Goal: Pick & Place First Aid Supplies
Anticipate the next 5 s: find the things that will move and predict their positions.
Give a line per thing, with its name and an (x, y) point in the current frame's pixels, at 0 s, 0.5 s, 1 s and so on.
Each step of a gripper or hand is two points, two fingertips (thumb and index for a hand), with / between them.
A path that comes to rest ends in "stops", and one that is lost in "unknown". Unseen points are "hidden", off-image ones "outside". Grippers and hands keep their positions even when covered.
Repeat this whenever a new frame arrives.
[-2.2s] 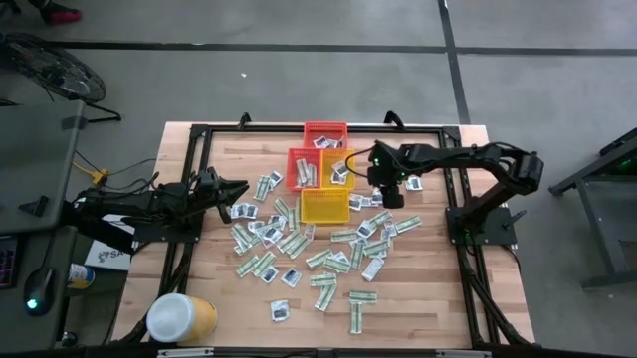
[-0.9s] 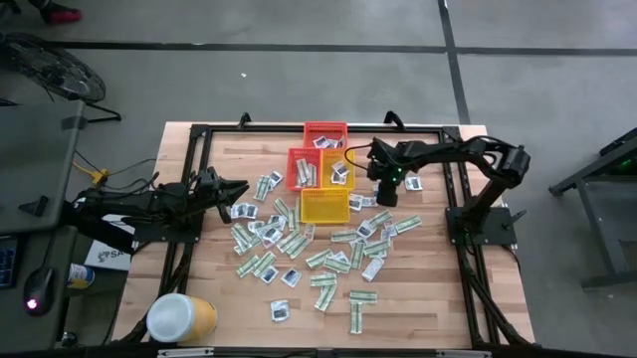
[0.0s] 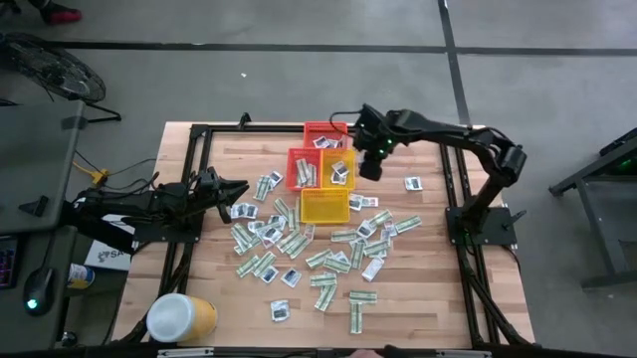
white and blue wipe packet: (413, 183) (413, 183) (413, 183) (413, 183) (413, 183) hidden hidden hidden hidden hidden (338, 174)
human hand: (378, 356)/(369, 351) (341, 356)/(333, 351) (342, 356)/(333, 352) (360, 356)/(351, 353) outside outside outside outside outside (384, 356)/(375, 354) (347, 356)/(338, 353)
robot's right gripper: (364, 162)/(364, 162) (343, 170)/(343, 169) (342, 174)/(342, 172) (353, 169)/(356, 163) (388, 174)/(394, 170) (406, 184)/(413, 181) (406, 191)/(414, 189) (408, 193)/(412, 192) (406, 191)/(406, 191) (381, 174)/(381, 174) (350, 165)/(350, 165)

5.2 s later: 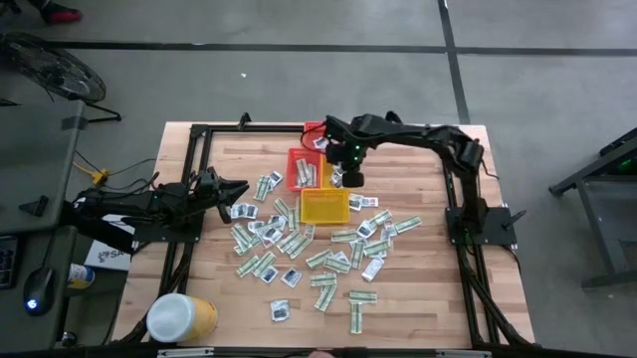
human hand: (332, 356)/(323, 353) (325, 356)/(317, 355) outside outside (383, 356)/(375, 351) (382, 356)/(374, 352) (380, 356)/(372, 354) outside outside outside outside
robot's right gripper: (345, 170)/(345, 170) (345, 173)/(345, 170) (351, 177)/(351, 169) (360, 184)/(362, 177) (363, 190)/(365, 183) (362, 196)/(366, 192) (359, 197)/(364, 193) (358, 199)/(363, 196) (360, 199)/(362, 197) (361, 197)/(361, 197) (370, 190)/(370, 190)

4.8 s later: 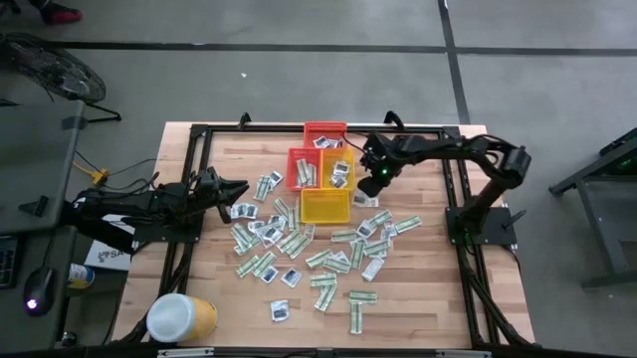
white and blue wipe packet: (359, 198) (352, 186) (343, 179) stops
small white ointment sachet: (369, 202) (369, 202) (369, 202) (369, 202) (369, 202) (369, 202) (369, 202) (369, 202) (363, 198) (355, 193) (347, 188)
robot's right gripper: (366, 193)/(366, 193) (365, 181)/(365, 181) (348, 172)/(348, 172) (346, 171)/(346, 171) (352, 172)/(355, 168) (379, 186)/(379, 179) (376, 199)/(375, 191) (374, 205)/(374, 197) (377, 204)/(378, 201) (376, 199)/(376, 199) (357, 190)/(357, 190)

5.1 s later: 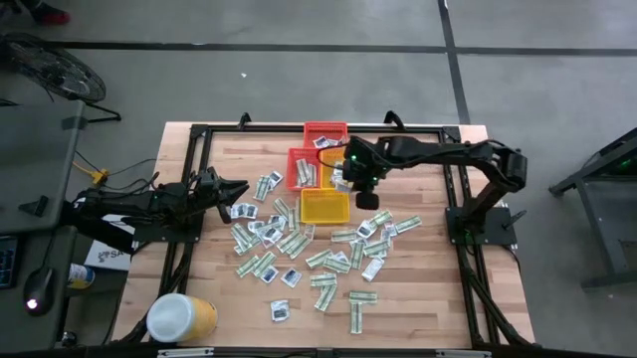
small white ointment sachet: (345, 187) (333, 198) (330, 206) stops
robot's right gripper: (352, 191)/(352, 191) (337, 201)/(337, 201) (338, 206)/(338, 205) (342, 205)/(342, 199) (374, 206)/(377, 201) (389, 217)/(394, 214) (386, 217)/(393, 213) (384, 219)/(390, 216) (382, 221)/(385, 219) (383, 220)/(383, 220) (377, 211)/(377, 211)

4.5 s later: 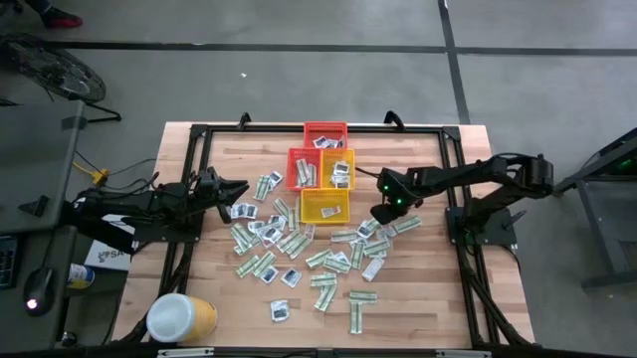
green and white wrapped bandage: (377, 222) (372, 213) (374, 212) (375, 215) (374, 215) (375, 215) (374, 210) (358, 190) (332, 175) (314, 173) (310, 172)
human hand: outside outside outside outside outside outside outside outside (341, 354)/(335, 344) (328, 350)/(325, 340) (324, 349)/(322, 339)
robot's right gripper: (383, 220)/(383, 220) (377, 211)/(377, 211) (380, 209)/(380, 209) (383, 214)/(383, 214) (381, 213)/(384, 212) (379, 208)/(381, 208) (379, 204)/(379, 204) (363, 178)/(363, 178) (333, 168)/(333, 168) (312, 161)/(312, 161) (312, 161)/(312, 161)

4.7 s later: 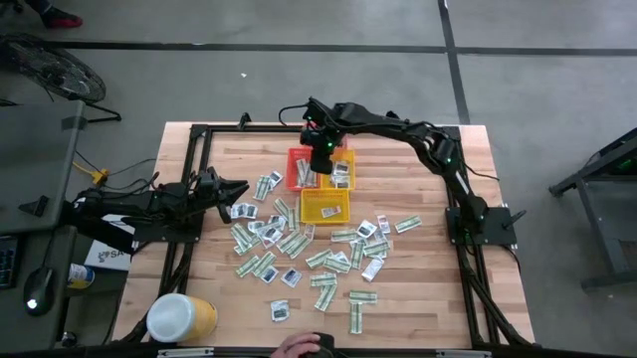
human hand: (320, 348)/(318, 337) (327, 350)/(324, 341) (335, 353)/(330, 344) (342, 355)/(336, 348) outside outside outside outside outside outside outside
robot's right gripper: (311, 162)/(311, 162) (312, 162)/(312, 160) (320, 160)/(322, 155) (342, 164)/(344, 159) (374, 187)/(376, 182) (384, 208)/(387, 203) (384, 212)/(389, 207) (382, 218)/(388, 212) (381, 219)/(386, 215) (384, 217)/(384, 217) (376, 206)/(376, 206)

